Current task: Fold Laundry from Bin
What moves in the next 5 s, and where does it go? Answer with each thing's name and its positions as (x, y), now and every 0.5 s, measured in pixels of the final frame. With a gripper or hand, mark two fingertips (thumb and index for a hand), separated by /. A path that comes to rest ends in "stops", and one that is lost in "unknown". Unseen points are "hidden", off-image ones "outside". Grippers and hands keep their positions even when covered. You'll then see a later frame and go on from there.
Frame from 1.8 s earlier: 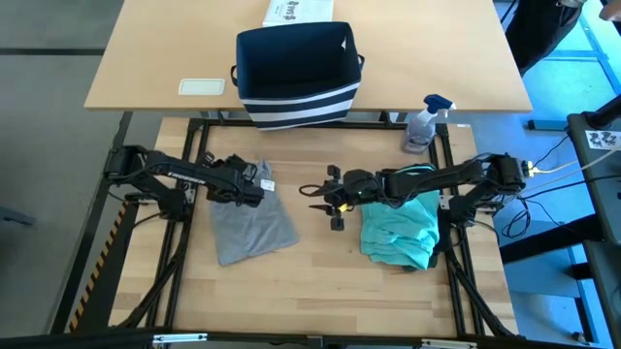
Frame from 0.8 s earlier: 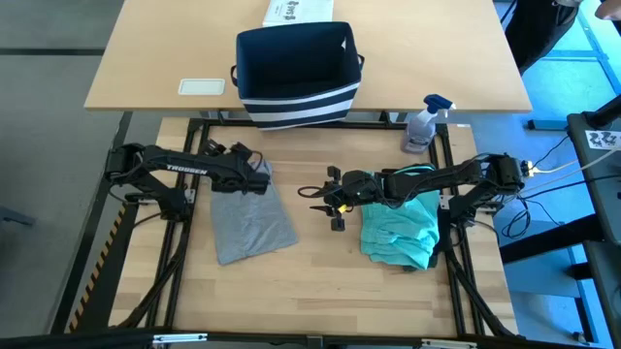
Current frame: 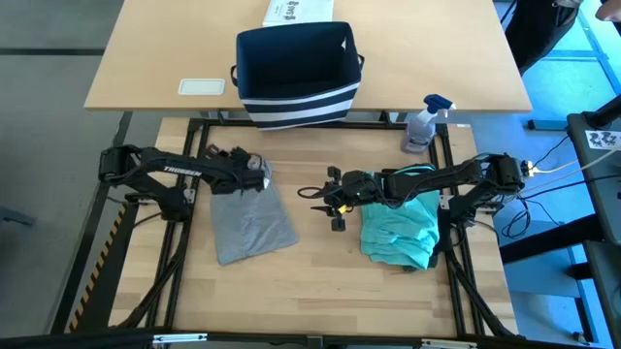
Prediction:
robot's left gripper: (229, 156)/(235, 161) (236, 140)/(243, 145) (247, 155)/(254, 161) (240, 156)/(246, 162) (244, 144)/(251, 150) (257, 208)/(259, 217) (241, 239)/(243, 248) (236, 250)/(239, 259) (227, 252)/(230, 261) stops
robot's right gripper: (311, 207)/(310, 198) (311, 207)/(310, 198) (311, 207)/(310, 198) (311, 207)/(310, 198) (311, 207)/(311, 198) (310, 223)/(308, 213) (295, 232)/(292, 223) (285, 236)/(283, 232) (291, 231)/(291, 231) (281, 236)/(281, 236) (292, 234)/(292, 234)

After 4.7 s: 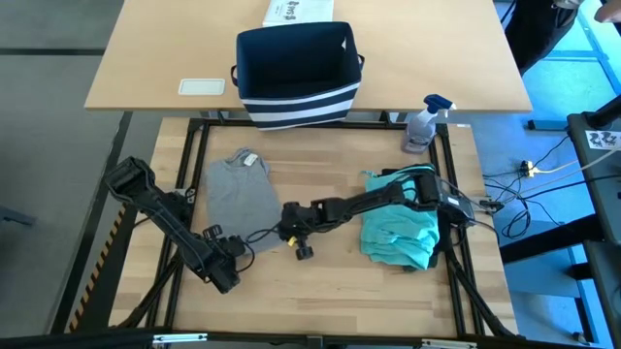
gray folded t-shirt: (248, 207) (249, 207) (249, 207) (253, 208) (257, 219) (256, 247) stops
robot's left gripper: (228, 251)/(231, 260) (221, 253)/(224, 262) (227, 245)/(229, 254) (252, 235)/(255, 244) (254, 243)/(257, 252) (248, 277)/(248, 287) (254, 245)/(257, 255) (273, 240)/(276, 249) stops
robot's right gripper: (284, 238)/(284, 238) (299, 233)/(299, 233) (298, 235)/(298, 235) (294, 235)/(294, 235) (296, 220)/(296, 220) (294, 219)/(294, 219) (294, 216)/(294, 216) (292, 221)/(294, 211) (285, 220)/(290, 208) (279, 221)/(284, 211) (284, 221)/(284, 220)

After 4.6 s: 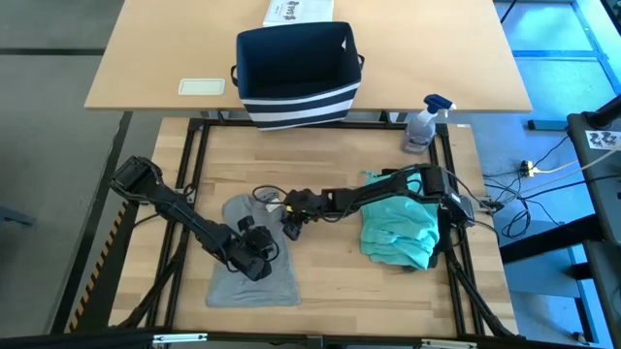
navy fabric bin with white stripes: (297, 75) (297, 75) (297, 75) (297, 75) (297, 75) (297, 75) (297, 75) (297, 75) (294, 89) (289, 108) (285, 126)
hand on the right: outside outside outside outside outside outside (335, 347)/(343, 340) (349, 335)/(361, 313) outside outside outside
robot's left gripper: (270, 241)/(272, 250) (270, 241)/(272, 250) (269, 245)/(271, 254) (267, 250)/(269, 258) (273, 236)/(275, 245) (257, 193)/(261, 201) (266, 140)/(271, 149) (264, 95)/(271, 110) (268, 96)/(273, 108) (262, 123)/(262, 124) (258, 159)/(258, 159)
robot's right gripper: (280, 221)/(285, 212) (284, 222)/(284, 221) (277, 209)/(277, 209) (284, 201)/(284, 201) (296, 207)/(294, 195) (297, 190)/(297, 178) (305, 139)/(307, 126) (321, 102)/(326, 87) (332, 99)/(334, 90) (330, 122)/(330, 121) (329, 160)/(329, 159)

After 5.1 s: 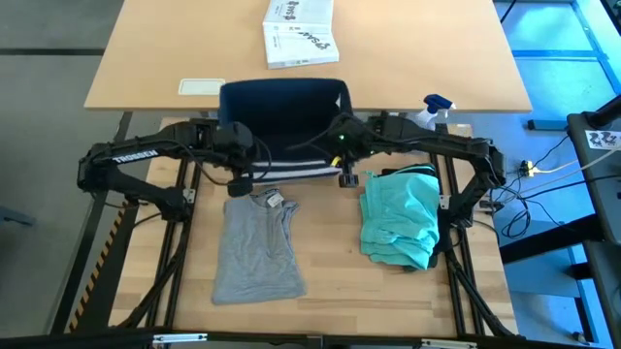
gray folded t-shirt: (257, 248) (257, 248) (257, 248) (257, 248) (257, 248) (257, 248) (257, 248) (257, 248) (258, 246) (259, 243) (258, 267)
robot's left gripper: (257, 165)/(257, 165) (249, 163)/(250, 169) (249, 153)/(250, 165) (266, 257)/(262, 268) (266, 303)/(262, 314) (252, 290)/(250, 301) (257, 293)/(255, 304) (258, 292)/(255, 311) (256, 284)/(254, 305) (263, 271)/(264, 285) (263, 298)/(262, 298)
robot's right gripper: (329, 163)/(329, 162) (329, 162)/(329, 148) (333, 153)/(334, 134) (331, 172)/(330, 152) (327, 184)/(327, 164) (324, 188)/(325, 168) (322, 195)/(322, 175) (322, 195)/(322, 175) (320, 194)/(320, 174) (320, 194)/(320, 174) (318, 220)/(315, 201)

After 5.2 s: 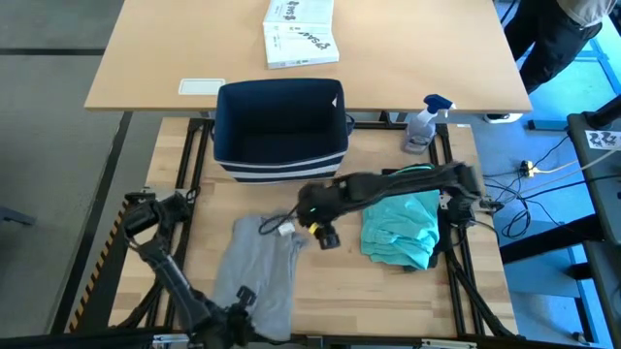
gray folded t-shirt: (257, 276) (250, 286) (246, 291) (244, 292) (244, 292) (243, 292) (241, 290) (240, 289) (245, 278) (261, 250) (278, 221)
robot's left gripper: (251, 319)/(251, 319) (235, 331)/(235, 331) (225, 337)/(225, 337) (220, 338)/(220, 338) (221, 337)/(221, 337) (221, 337)/(221, 337) (220, 337)/(220, 337) (220, 337)/(220, 337) (223, 335)/(223, 336) (233, 315)/(233, 315) (245, 267)/(245, 268)
robot's right gripper: (312, 232)/(308, 215) (281, 240)/(281, 227) (289, 254)/(287, 241) (297, 268)/(288, 254) (296, 261)/(290, 245) (292, 289)/(282, 271) (291, 273)/(282, 252) (280, 257)/(275, 247) (280, 249)/(279, 247) (287, 232)/(287, 232) (305, 191)/(305, 191)

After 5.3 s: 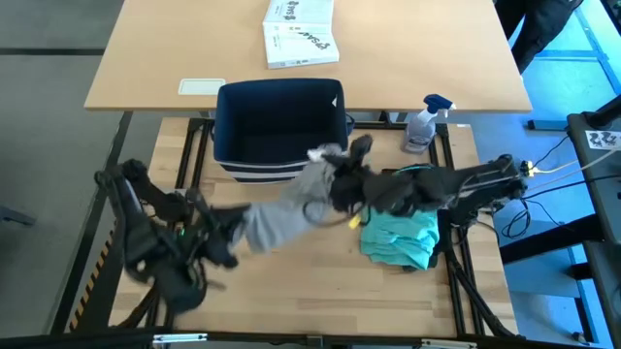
gray folded t-shirt: (287, 205) (287, 148) (292, 109) (295, 102) (289, 111) (288, 127) (287, 140) (284, 140) (280, 130) (278, 104) (279, 109)
navy fabric bin with white stripes: (280, 130) (280, 130) (280, 130) (280, 130) (280, 130) (280, 130) (280, 130) (277, 129) (263, 124) stops
hand on the right: outside outside outside outside (357, 347)/(365, 338) (359, 347)/(367, 341) (359, 347)/(367, 343) (351, 346)/(359, 336) (346, 343)/(353, 328) stops
robot's left gripper: (250, 214)/(250, 214) (226, 117)/(226, 117) (265, 95)/(265, 95) (262, 77)/(263, 78) (258, 79)/(258, 79) (264, 91)/(264, 91) (267, 127)/(267, 127) (258, 128)/(258, 128) (262, 121)/(262, 121) (250, 82)/(250, 82) (247, 83)/(249, 86)
robot's right gripper: (323, 158)/(323, 158) (334, 91)/(334, 91) (337, 72)/(337, 72) (332, 68)/(332, 68) (322, 82)/(322, 82) (326, 92)/(326, 92) (331, 110)/(331, 110) (327, 110)/(327, 110) (323, 103)/(323, 103) (320, 84)/(320, 84) (320, 89)/(320, 89)

